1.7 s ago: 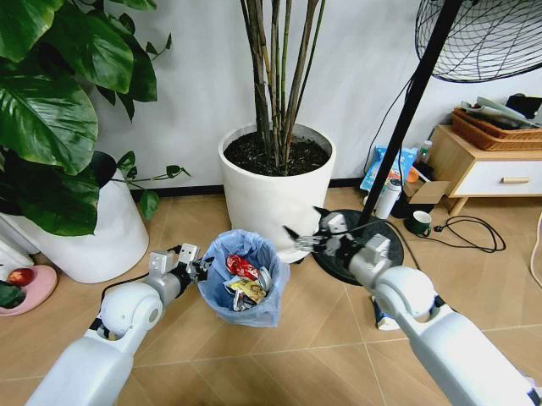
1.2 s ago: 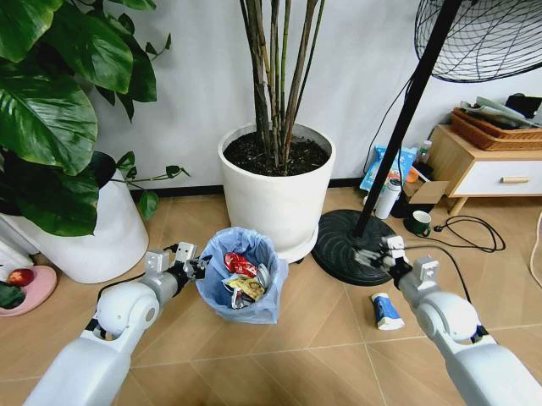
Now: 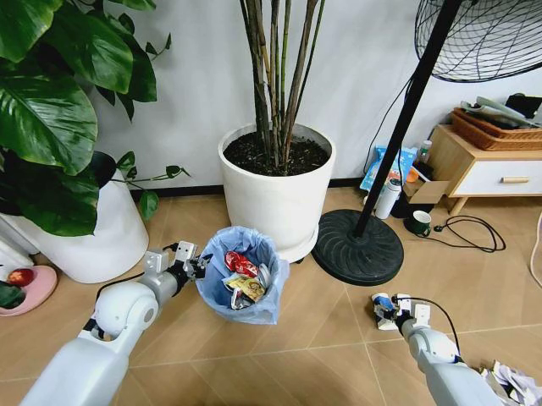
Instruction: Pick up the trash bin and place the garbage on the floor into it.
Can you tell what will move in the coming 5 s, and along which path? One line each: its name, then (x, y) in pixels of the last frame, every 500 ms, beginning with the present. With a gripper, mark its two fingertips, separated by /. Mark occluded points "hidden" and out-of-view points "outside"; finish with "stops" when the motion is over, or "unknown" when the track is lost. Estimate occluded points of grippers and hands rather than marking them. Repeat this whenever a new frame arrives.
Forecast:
blue and white paper cup: (386, 312) (387, 313) (388, 314) (384, 277) (340, 224) (284, 212) (244, 224) (230, 254) (222, 280) (220, 287) (221, 289)
robot's right gripper: (396, 304)/(375, 302) (385, 309)/(379, 308) (385, 309)/(385, 309) (383, 271)/(383, 271) (337, 213)/(336, 213) (265, 207)/(265, 207) (233, 221)/(233, 221) (241, 228)/(230, 235) (266, 216)/(243, 231) (331, 225)/(303, 235) (357, 252)/(328, 261)

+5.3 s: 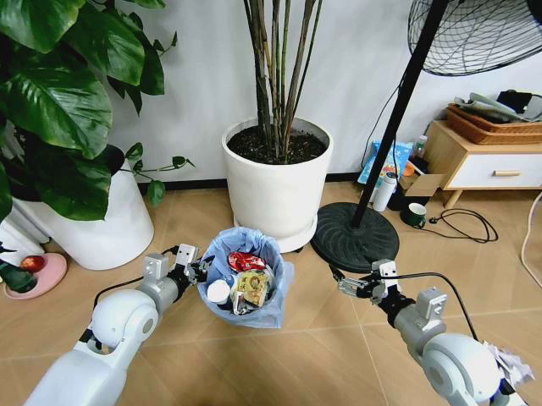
blue and white paper cup: (221, 290) (221, 290) (223, 294) (224, 298) (225, 299) stops
crumpled white paper: (501, 366) (484, 341) (472, 338) (449, 337) (423, 338) (403, 340) (389, 341) (380, 341) (379, 341) (379, 341) (380, 331)
robot's right gripper: (363, 257)/(334, 265) (382, 265)/(351, 269) (410, 279)/(376, 280) (414, 283)/(380, 283) (420, 287)/(386, 288) (424, 293)/(390, 293) (432, 319)/(399, 319) (410, 329)/(382, 330) (394, 333)/(367, 334) (386, 337)/(371, 338) (379, 335)/(377, 335)

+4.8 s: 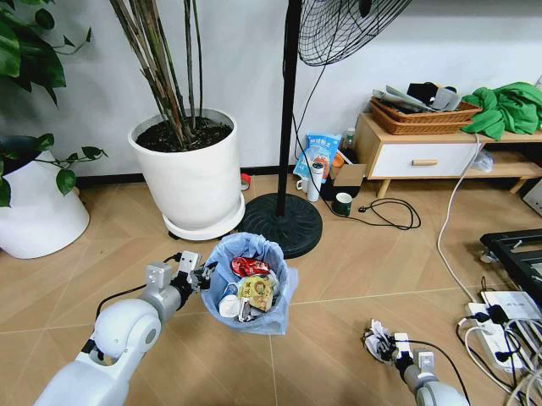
trash bin with blue liner: (249, 283) (247, 280) (250, 273) (265, 262) (273, 251) (273, 247) (271, 249) (260, 254) (240, 258) (213, 276) (202, 287)
blue and white paper cup: (229, 301) (228, 298) (233, 290) (248, 277) (257, 264) (257, 261) (255, 263) (243, 270) (223, 276) (199, 297) (189, 310)
crumpled white paper: (379, 341) (383, 310) (363, 241) (310, 202) (277, 212) (269, 235) (273, 240) (257, 247) (235, 252) (211, 270) (199, 282)
robot's left gripper: (216, 265)/(216, 265) (215, 262)/(215, 262) (220, 254)/(220, 254) (235, 243)/(235, 243) (247, 229)/(247, 229) (245, 228)/(245, 228) (245, 228)/(245, 228) (225, 242)/(225, 242) (205, 242)/(205, 242) (174, 264)/(174, 264) (164, 276)/(165, 276)
robot's right gripper: (381, 337)/(375, 337) (380, 308)/(380, 308) (353, 227)/(353, 227) (300, 189)/(300, 189) (264, 208)/(263, 208) (270, 208)/(258, 217) (283, 204)/(259, 220) (326, 197)/(299, 206) (370, 221)/(338, 226) (386, 233)/(352, 237) (390, 241)/(353, 246)

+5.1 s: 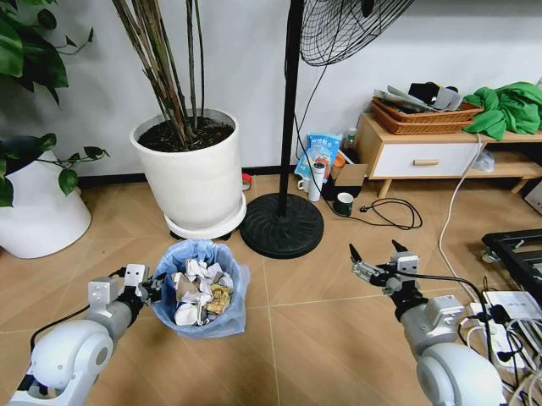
blue and white paper cup: (187, 312) (185, 312) (184, 313) (183, 312) (182, 314) (181, 316) (182, 318) (182, 319) stops
robot's left gripper: (164, 275)/(164, 275) (162, 275)/(162, 275) (160, 276)/(160, 276) (160, 276)/(160, 276) (158, 278)/(158, 278) (156, 279)/(156, 279) (159, 281)/(159, 281) (156, 281)/(157, 281) (155, 283)/(155, 283) stops
robot's right gripper: (388, 242)/(352, 246) (376, 248)/(340, 254) (371, 251)/(336, 258) (368, 251)/(333, 258) (365, 253)/(330, 261) (362, 254)/(328, 261) (372, 259)/(337, 265) (368, 264)/(334, 270) (367, 266)/(333, 272) (365, 266)/(331, 273) (363, 269)/(330, 276)

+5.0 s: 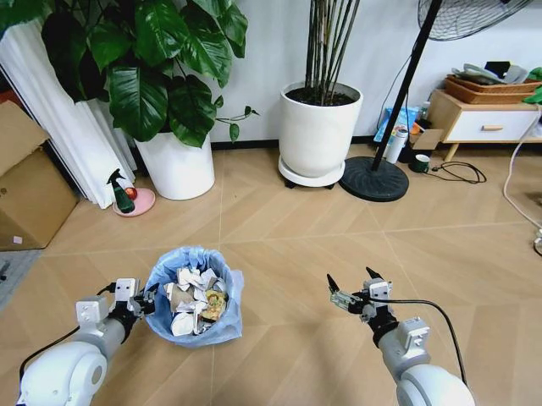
crumpled white paper: (191, 291) (192, 292) (190, 292) (188, 292) (186, 293) (186, 295) (187, 295) (188, 294) (189, 295) (190, 295) (179, 294)
robot's left gripper: (158, 287)/(158, 287) (158, 288)/(158, 288) (155, 290)/(155, 290) (155, 290)/(155, 290) (150, 293)/(151, 293) (150, 293)/(150, 293) (151, 293)/(152, 293) (153, 293)/(153, 293) (154, 294)/(154, 294) (154, 293)/(155, 293) (145, 295)/(145, 295)
robot's right gripper: (363, 269)/(330, 276) (361, 271)/(328, 280) (359, 275)/(326, 284) (358, 277)/(325, 285) (354, 276)/(321, 286) (353, 276)/(320, 286) (353, 275)/(320, 284) stops

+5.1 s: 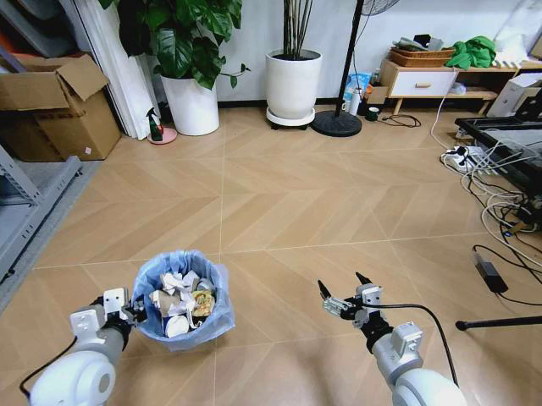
blue and white paper cup: (176, 326) (178, 319) (180, 312) (179, 314) (177, 316) stops
robot's left gripper: (143, 298)/(143, 298) (156, 294)/(156, 294) (149, 291)/(149, 291) (144, 298)/(145, 298) (134, 300)/(151, 295) (112, 287)/(145, 275) (110, 264)/(146, 253) (155, 255)/(190, 252) (146, 263)/(181, 258) (138, 264)/(175, 259) (138, 263)/(176, 258)
robot's right gripper: (353, 274)/(321, 282) (359, 275)/(327, 283) (359, 274)/(327, 281) (359, 273)/(327, 281) (358, 270)/(326, 278) (359, 267)/(327, 273) (391, 259)/(356, 261) (412, 252)/(373, 249) stops

